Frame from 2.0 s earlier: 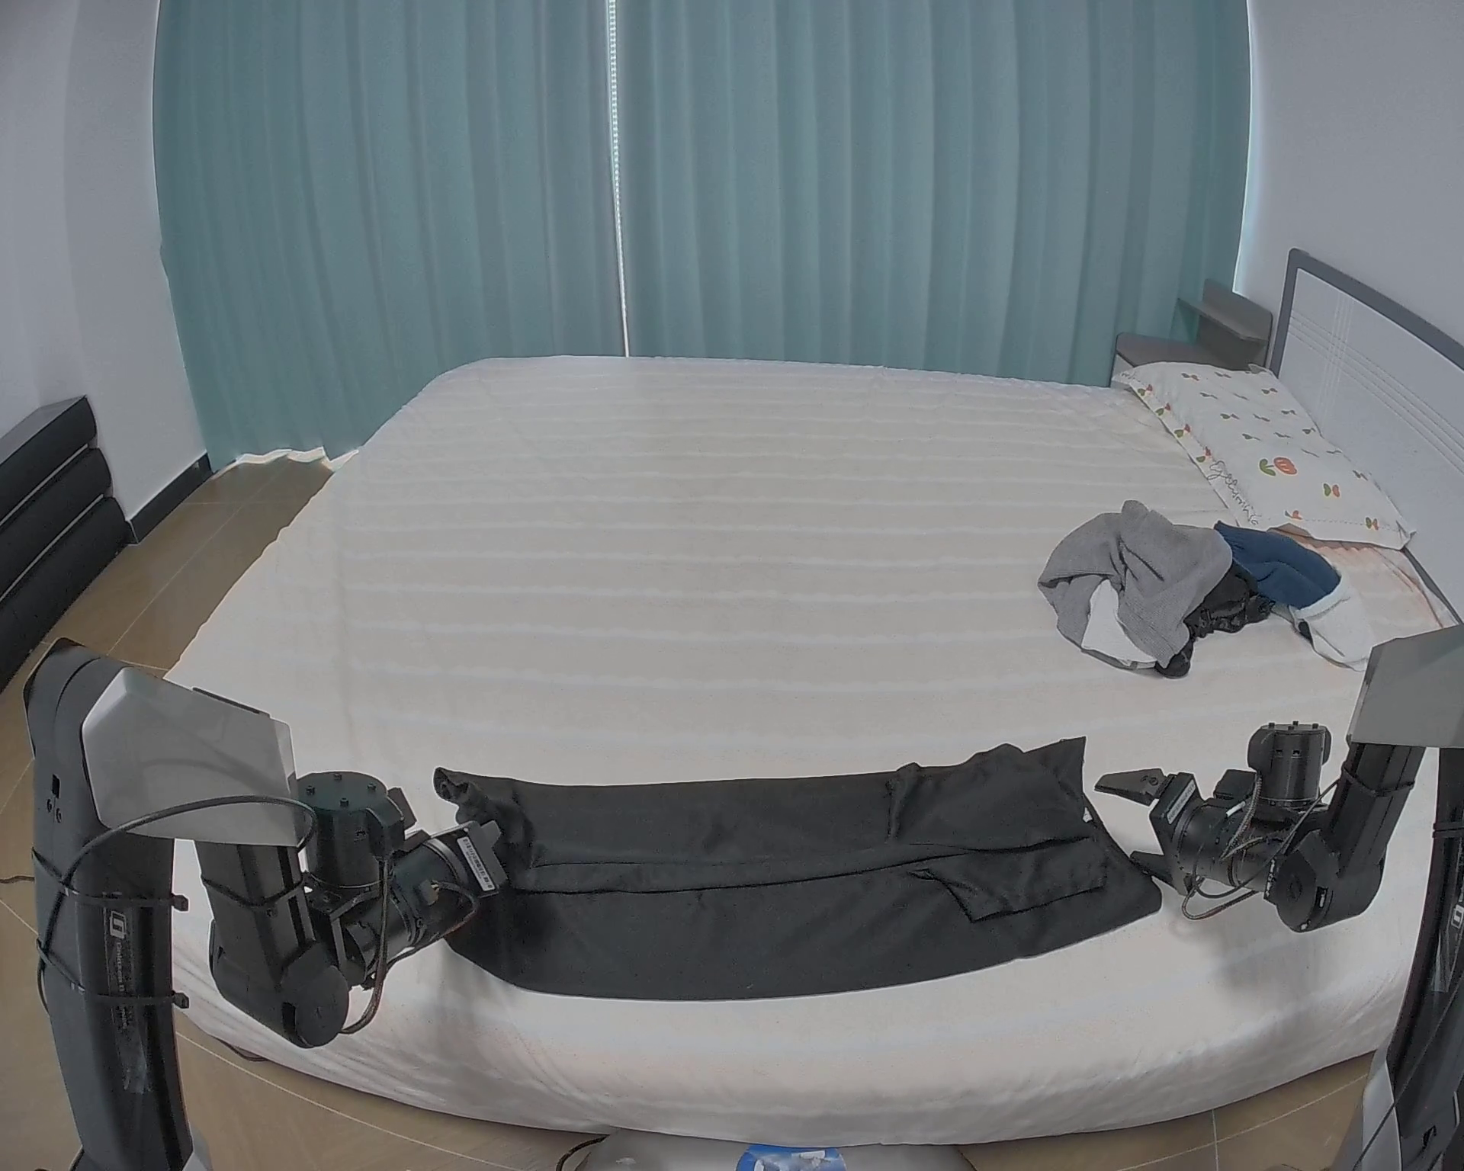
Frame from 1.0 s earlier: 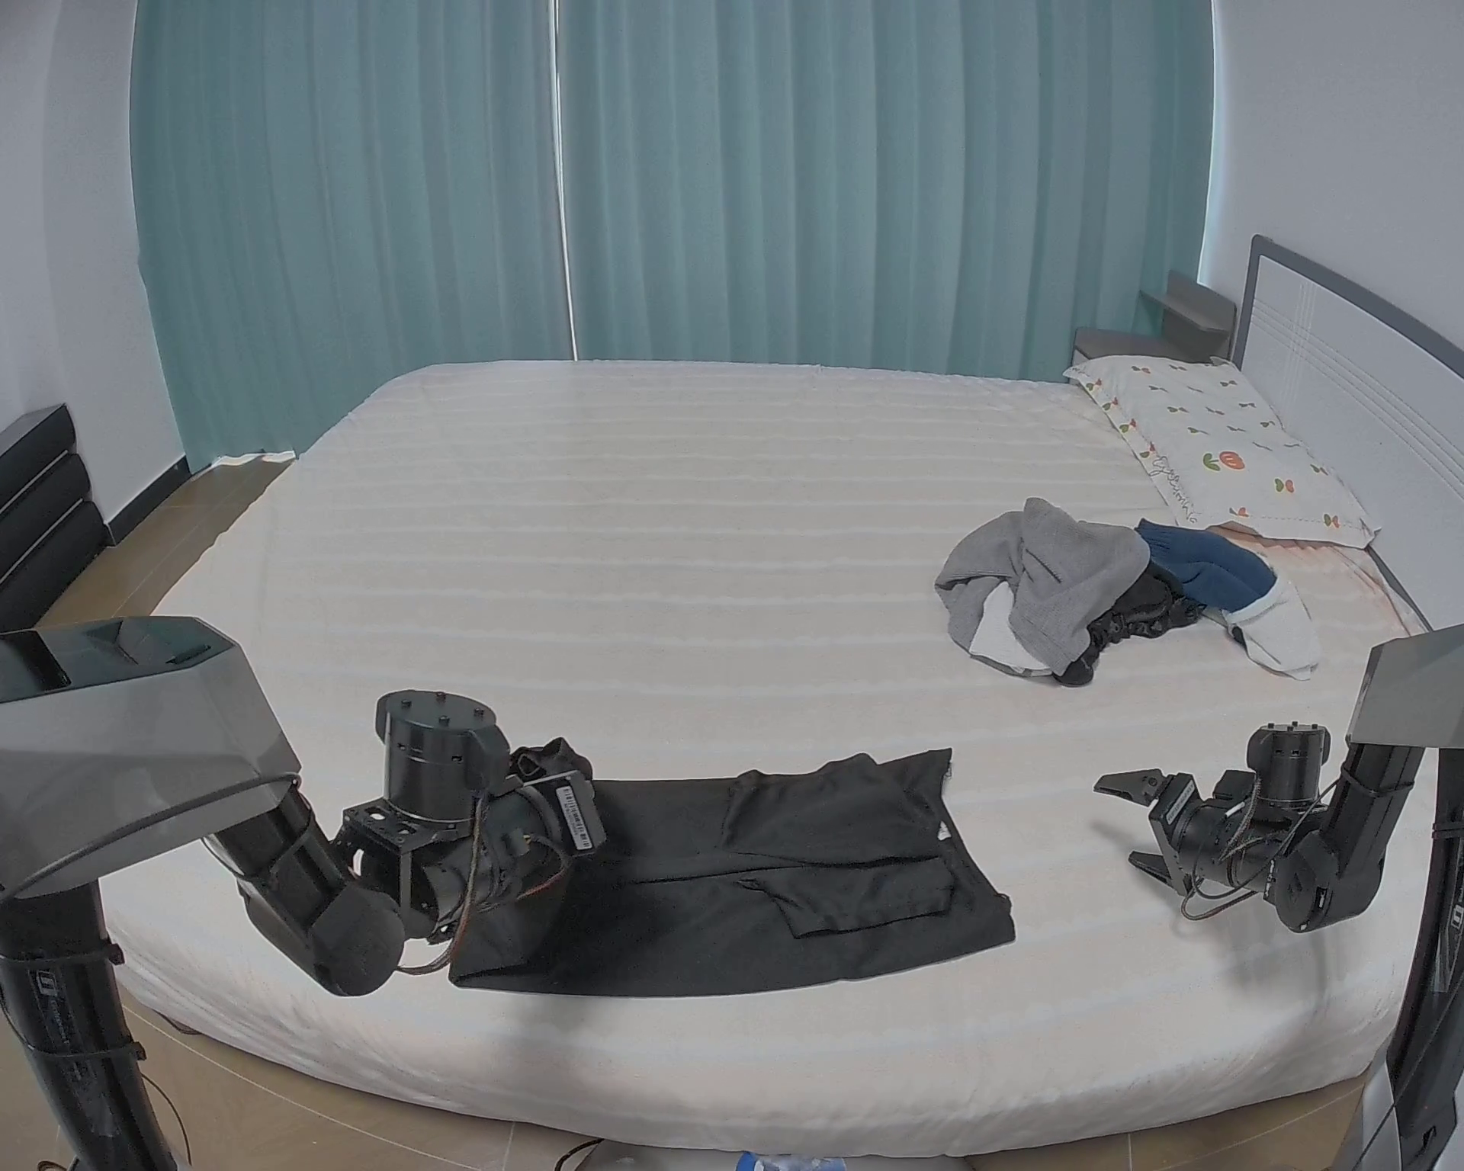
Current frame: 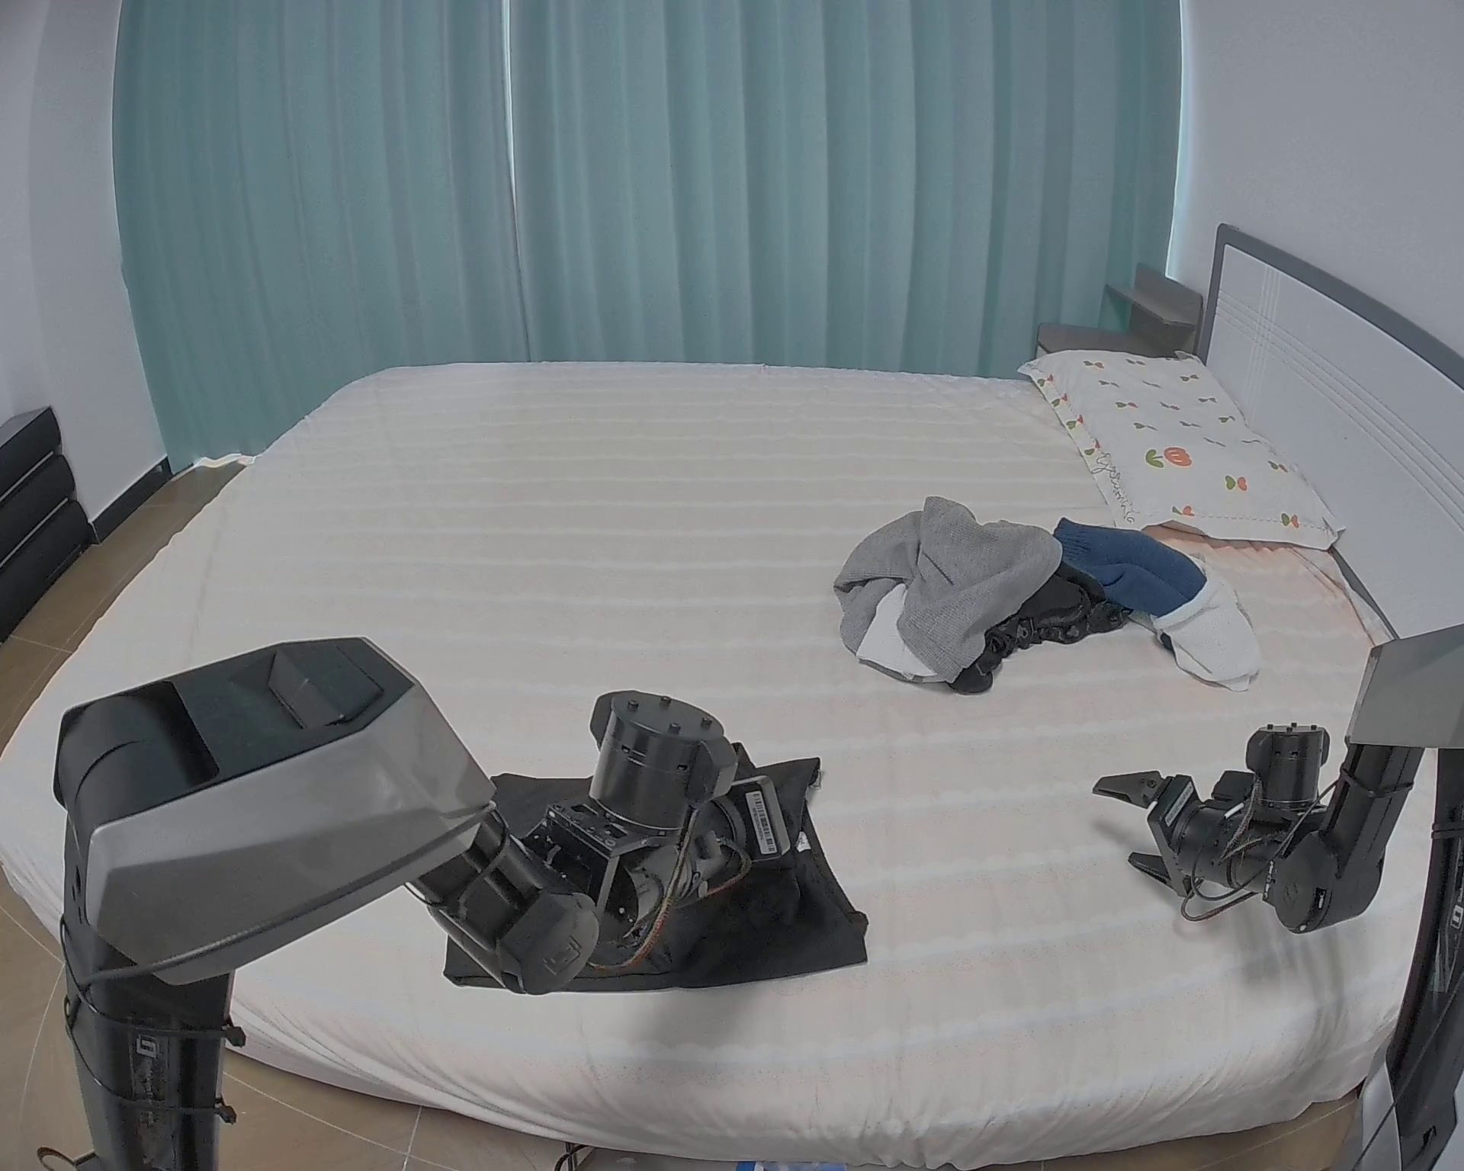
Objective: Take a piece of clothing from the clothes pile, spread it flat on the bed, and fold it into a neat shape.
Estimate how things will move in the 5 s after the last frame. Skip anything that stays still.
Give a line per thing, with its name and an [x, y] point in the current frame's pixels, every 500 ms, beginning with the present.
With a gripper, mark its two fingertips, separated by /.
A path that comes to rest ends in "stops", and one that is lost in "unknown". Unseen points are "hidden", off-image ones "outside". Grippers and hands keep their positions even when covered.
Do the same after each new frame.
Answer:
black garment: [661, 881] [661, 881] [659, 855] [659, 831] [690, 826] [747, 828] [829, 833] [866, 853] [869, 872] stops
robot's left gripper: [744, 798]/[754, 796] [679, 851]/[789, 823] [575, 870]/[658, 808] [495, 842]/[559, 771] [489, 837]/[549, 766] [472, 849]/[524, 777] [470, 857]/[521, 785] [464, 854]/[514, 782] [466, 864]/[517, 793] stops
robot's right gripper: [1104, 778]/[1136, 847] [1104, 779]/[1136, 848] [1104, 780]/[1137, 848] [1104, 780]/[1137, 847] [1085, 764]/[1121, 831] [1007, 758]/[1062, 808] [935, 731]/[1004, 762] [932, 766]/[1003, 792] [924, 796]/[1000, 810] [911, 821]/[989, 826] [981, 862]/[986, 861]

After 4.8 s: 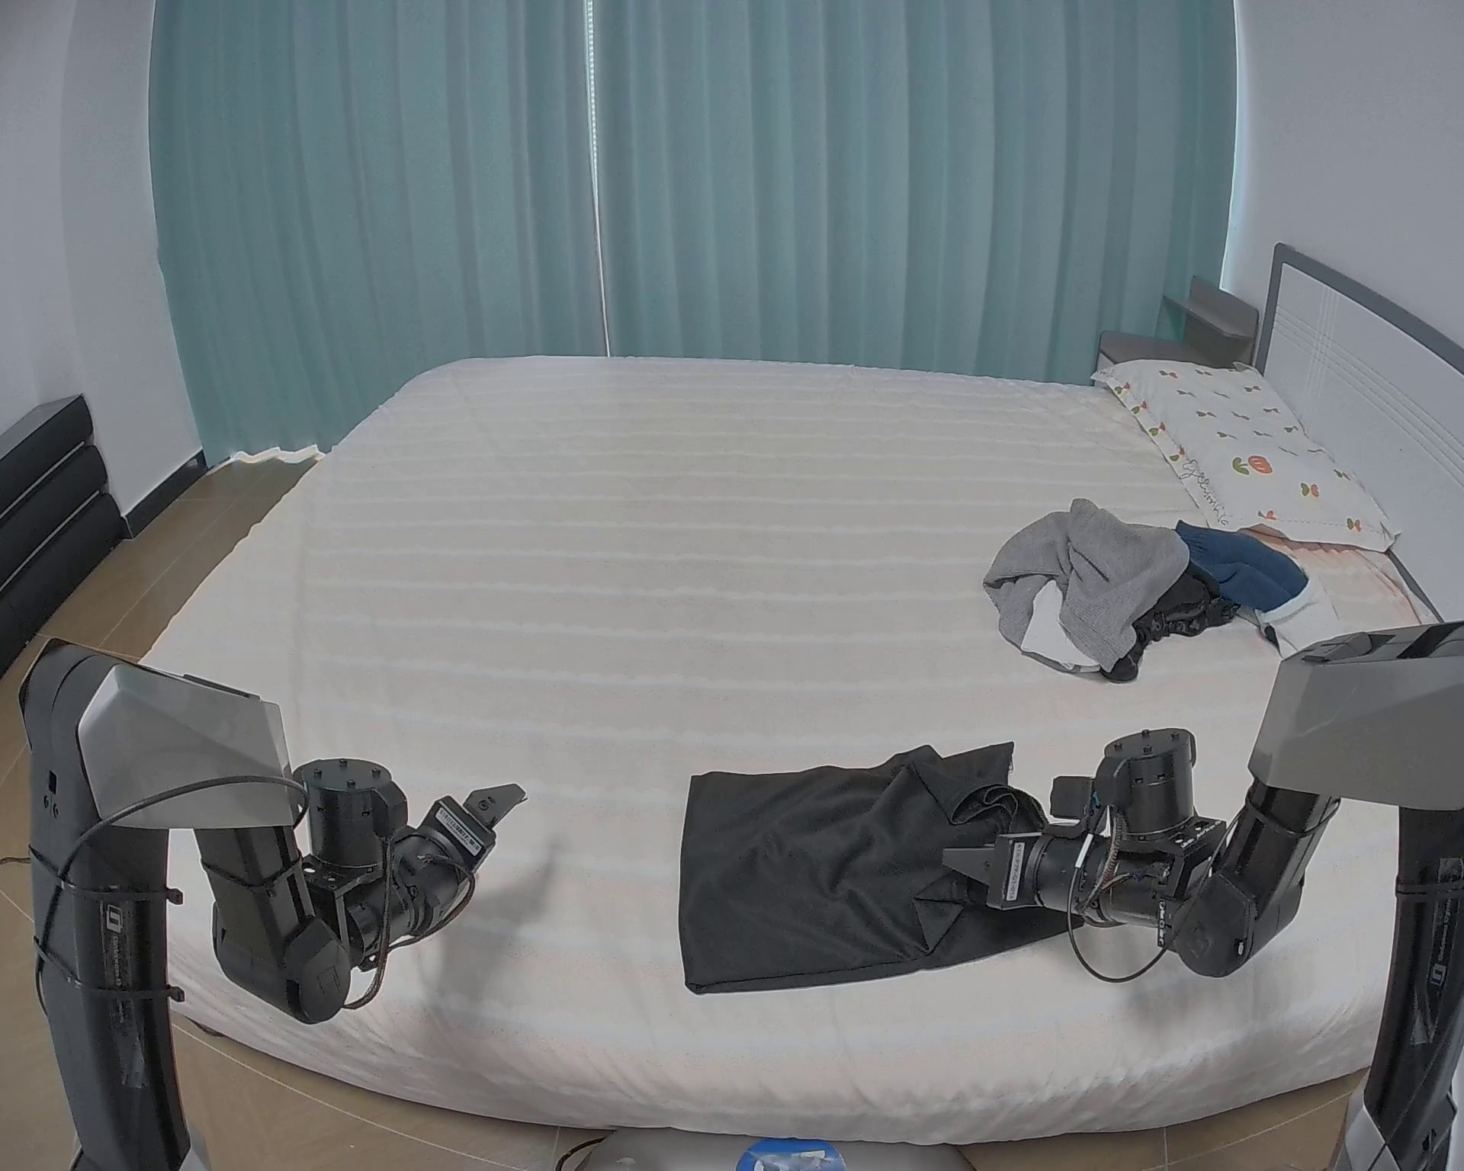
robot's right gripper: [949, 843]/[989, 841] [997, 858]/[1005, 857] [947, 830]/[1021, 851] [932, 858]/[1005, 880] [937, 865]/[988, 882] [993, 905]/[997, 906] [996, 879]/[1022, 886] [930, 840]/[1000, 886] [935, 848]/[987, 883] [987, 869]/[991, 871] [1039, 886]/[1044, 887]

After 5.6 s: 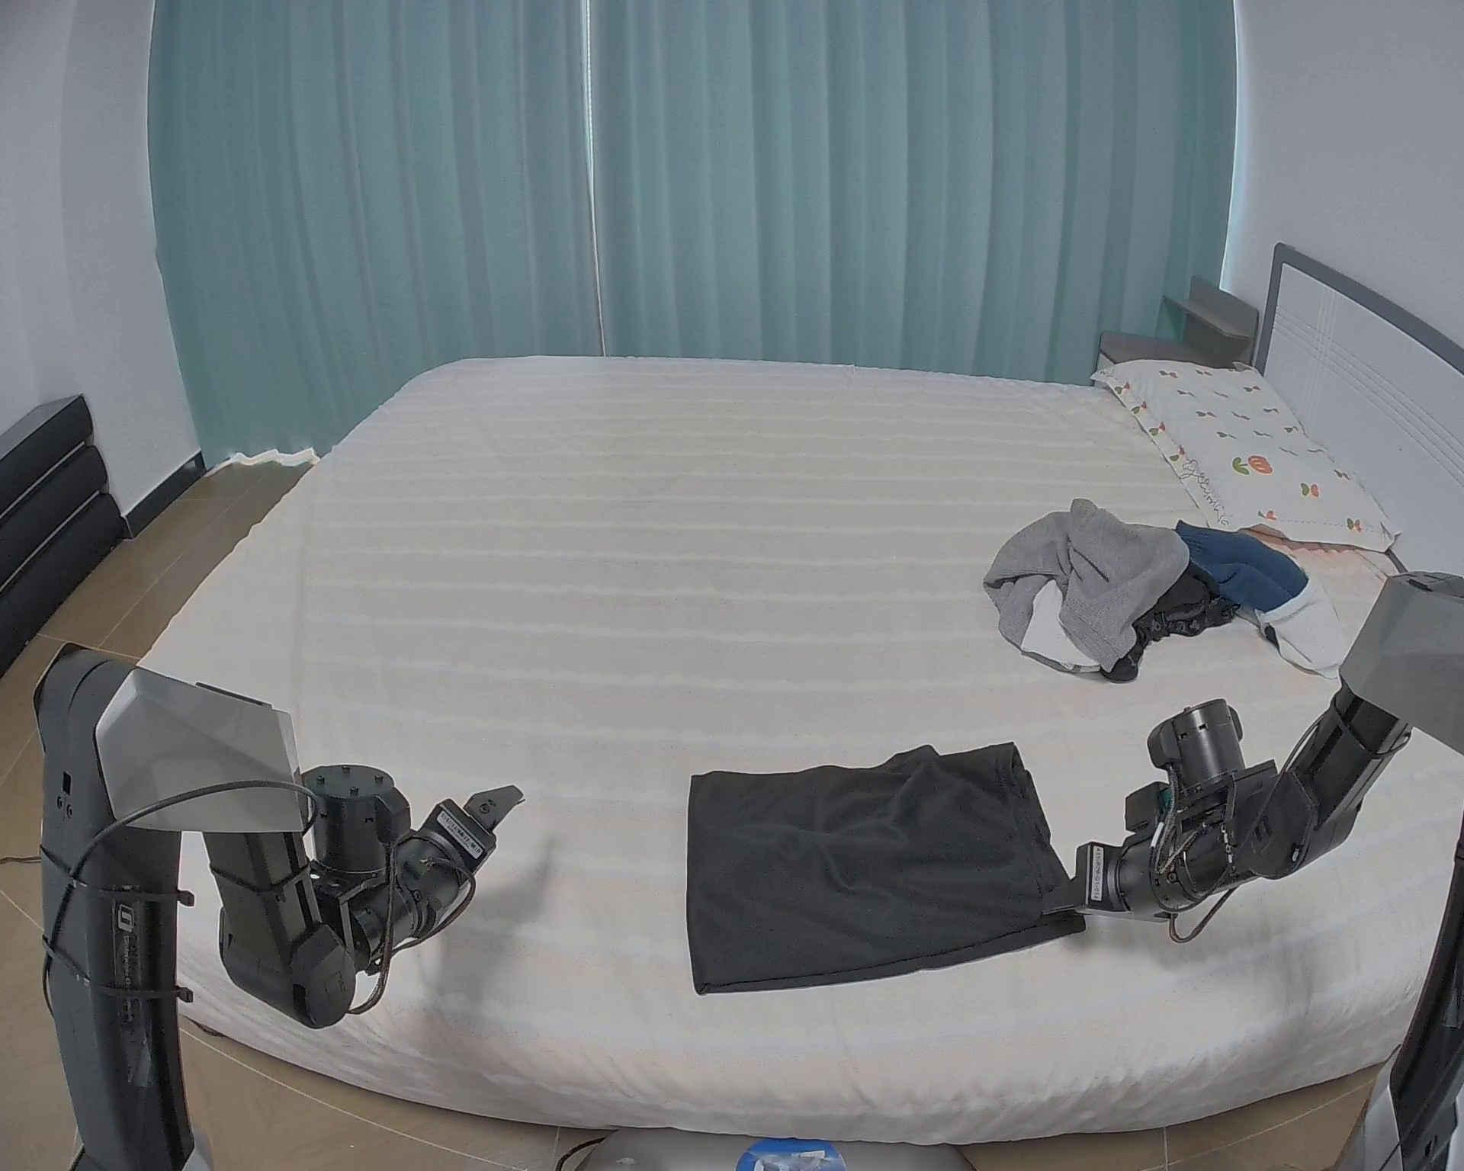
black garment: [874, 871] [874, 871] [874, 871] [874, 871] [876, 871] [876, 868] [874, 851] [872, 837] stops
robot's right gripper: [1048, 894]/[1074, 898] [1028, 809]/[1103, 840] [987, 739]/[1053, 778] [1015, 750]/[1020, 753] [1033, 752]/[1036, 754] [1021, 733]/[1072, 782] [1021, 818]/[1075, 844] [1006, 816]/[1062, 840] [1021, 836]/[1041, 844] [1048, 850]/[1052, 851] [1057, 863]/[1060, 864]

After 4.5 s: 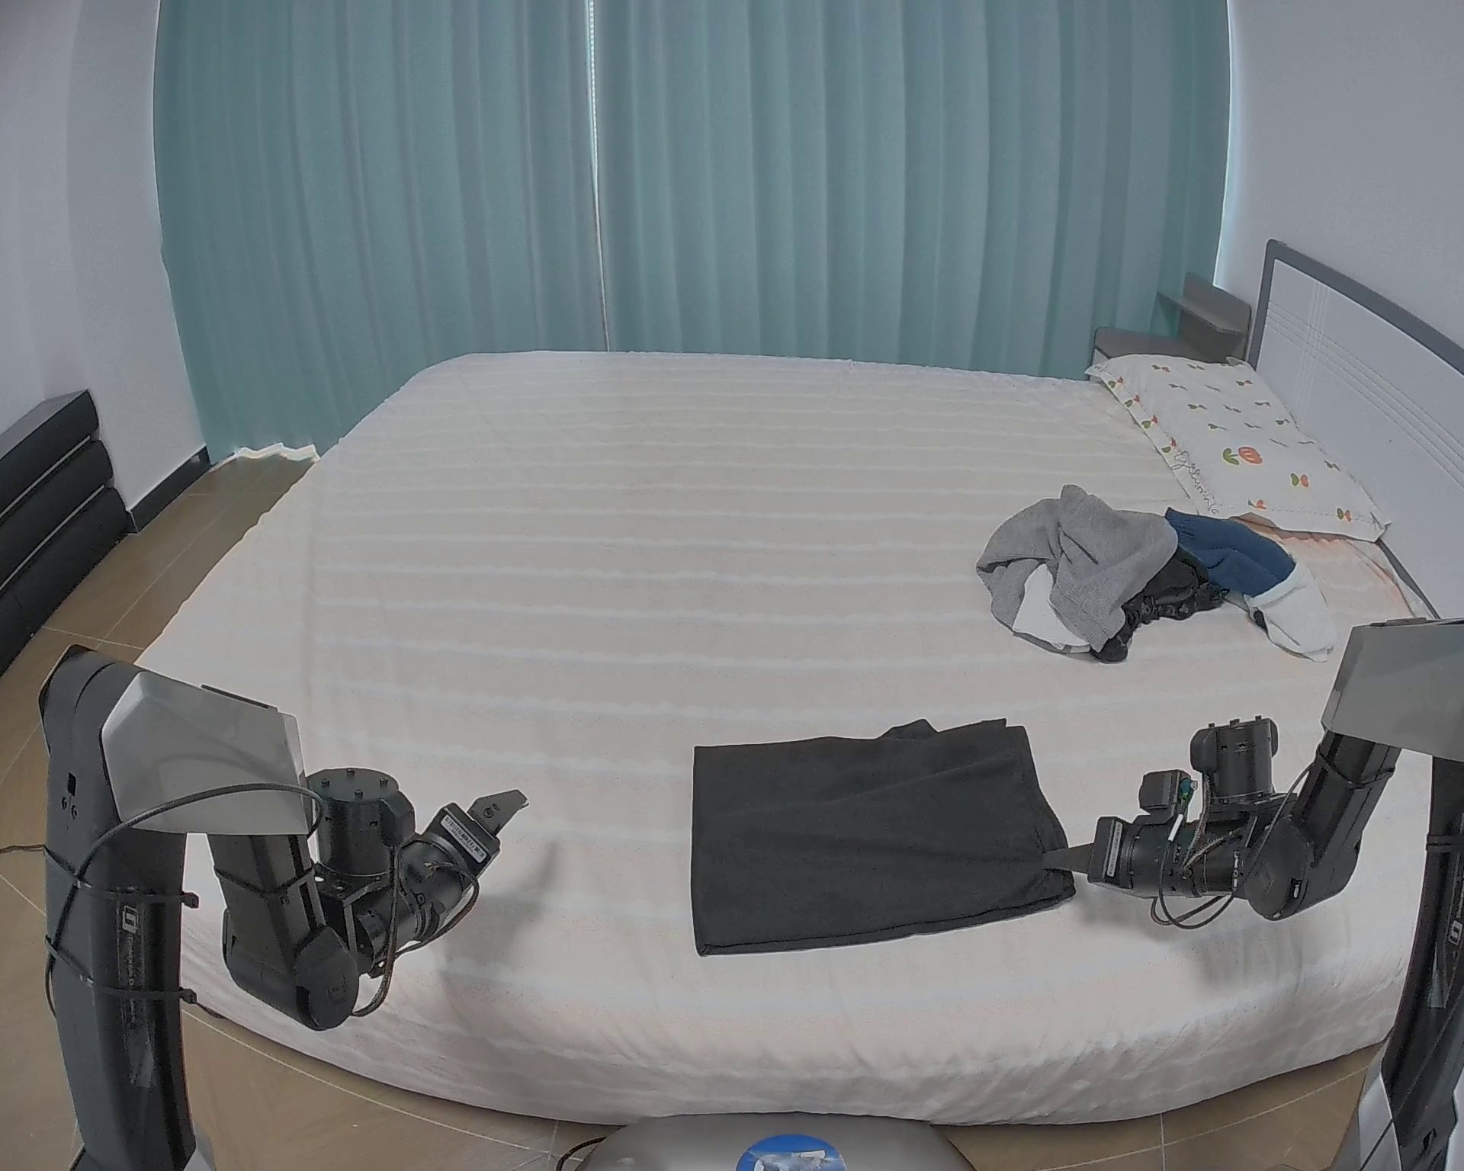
black garment: [874, 837] [878, 839] [881, 840] [882, 848] [885, 871] [886, 872] [887, 873] [887, 874] [887, 867] [882, 836] [871, 821]
robot's right gripper: [1048, 850]/[1052, 851] [1057, 863]/[1060, 864] [1040, 858]/[1082, 867] [1030, 743]/[1081, 793] [1004, 729]/[1049, 783] [1037, 749]/[1039, 753] [1038, 744]/[1041, 747] [1025, 728]/[1054, 764] [1030, 700]/[1064, 767] stops

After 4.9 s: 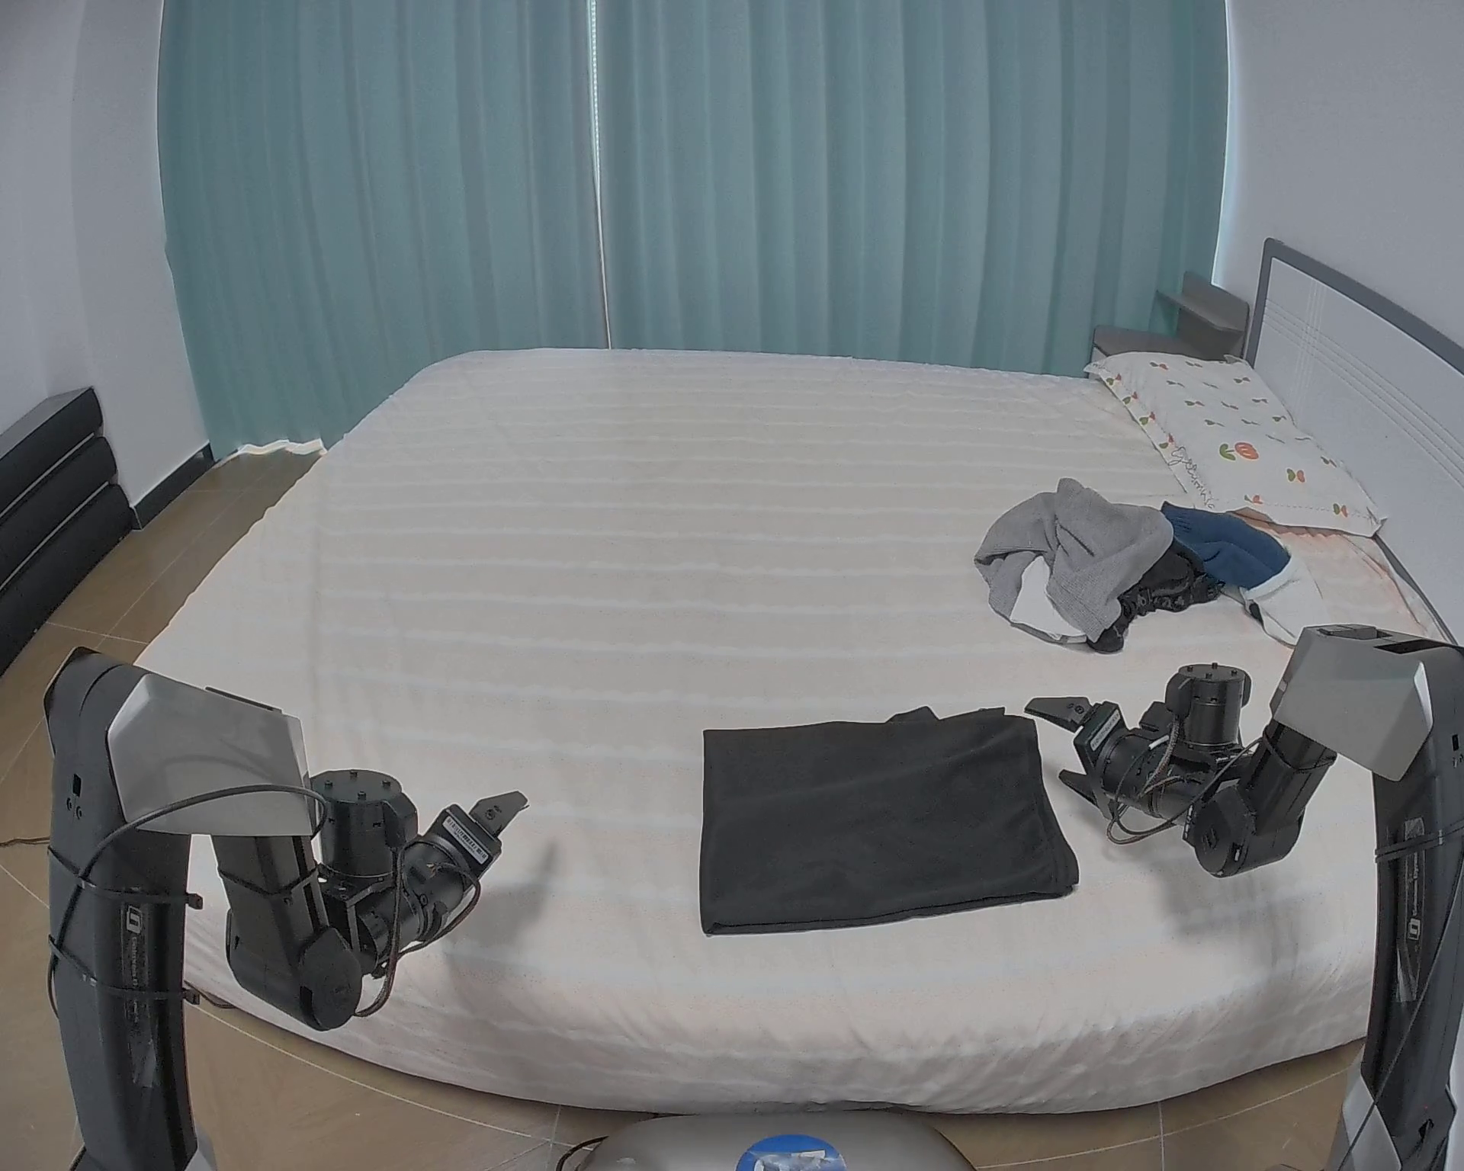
black garment: [881, 821] [830, 823] [782, 828] [746, 835] [746, 835] [746, 835] [746, 835] [744, 835] [746, 834] [755, 832] [757, 838]
robot's left gripper: [465, 868]/[520, 802] [478, 868]/[534, 803] [494, 846]/[554, 782] [535, 822]/[605, 776] [554, 839]/[626, 798] [558, 836]/[625, 791] [586, 817]/[591, 814] [576, 820]/[582, 817] stops

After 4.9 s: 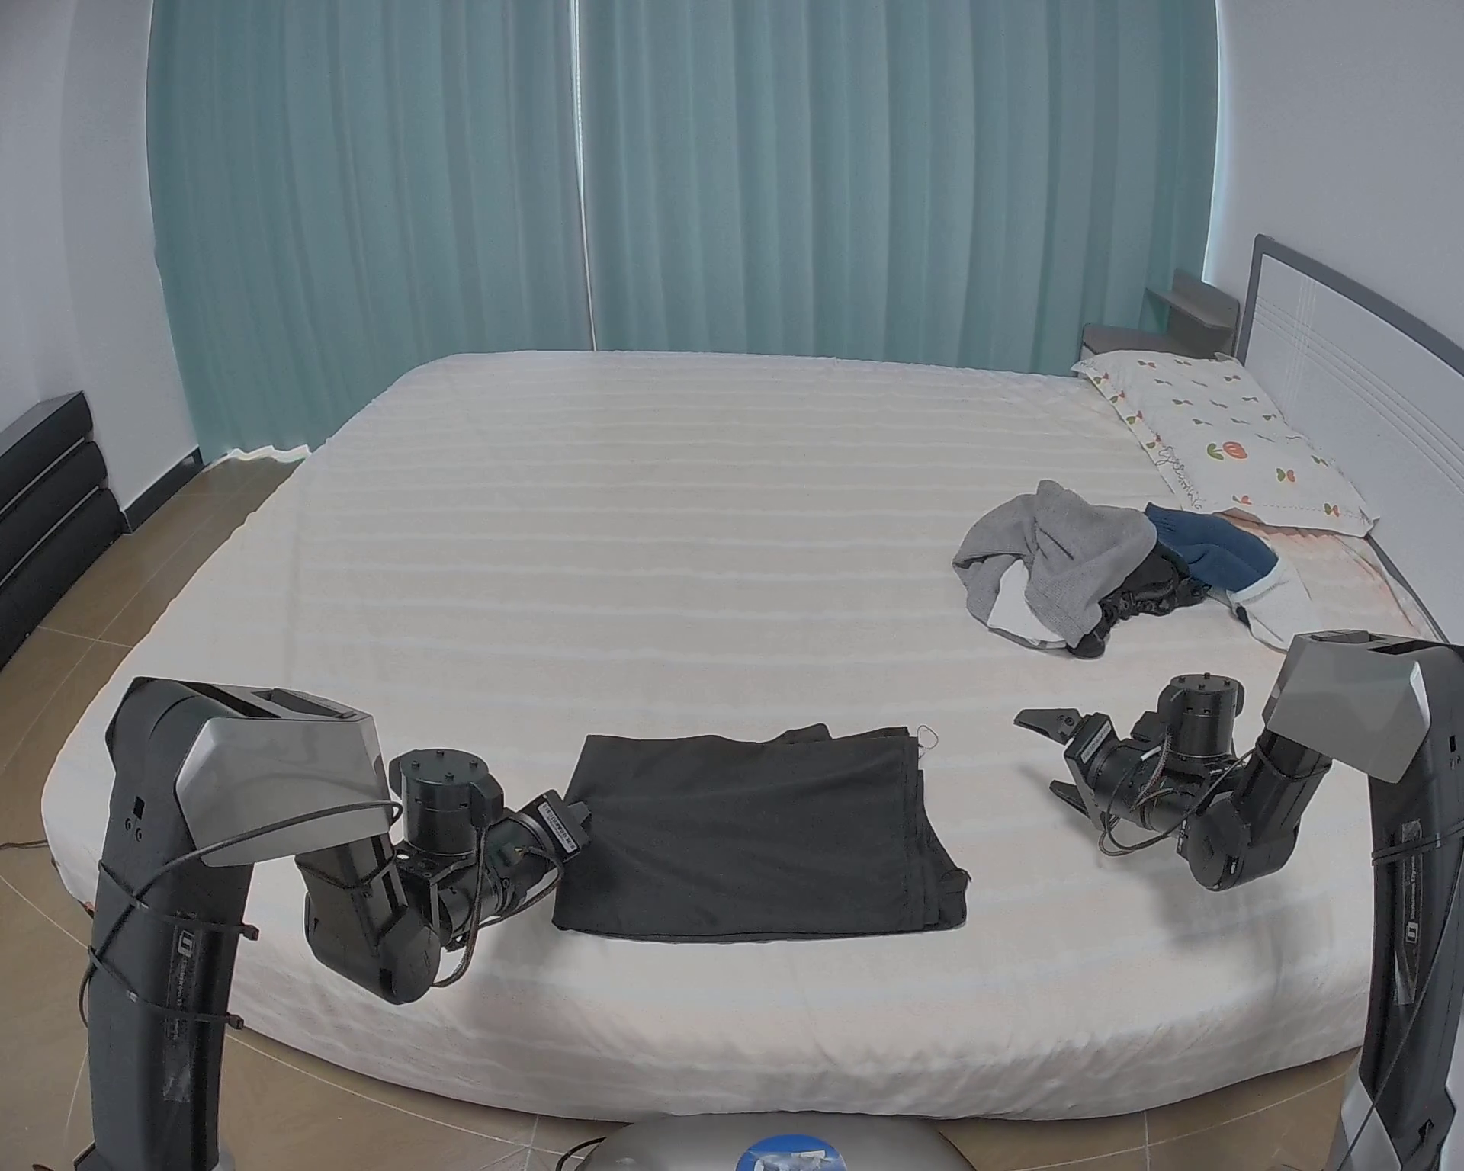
robot's left gripper: [572, 813]/[577, 809] [569, 815]/[575, 812] [569, 820]/[575, 816] [571, 823]/[576, 819] [571, 837]/[577, 834] [536, 861]/[608, 816] [505, 841]/[574, 792] [476, 808]/[541, 754] [403, 778]/[475, 720] [280, 754]/[365, 697] [120, 746]/[210, 703]
robot's right gripper: [1024, 709]/[1057, 775] [1021, 715]/[1054, 781] [1004, 723]/[1039, 788] [987, 732]/[1023, 796] [982, 740]/[1020, 802] [981, 744]/[1019, 806] [980, 748]/[1020, 809] [991, 743]/[1033, 805] [1052, 705]/[1106, 765] [1195, 718]/[1258, 758] [1332, 863]/[1391, 839]

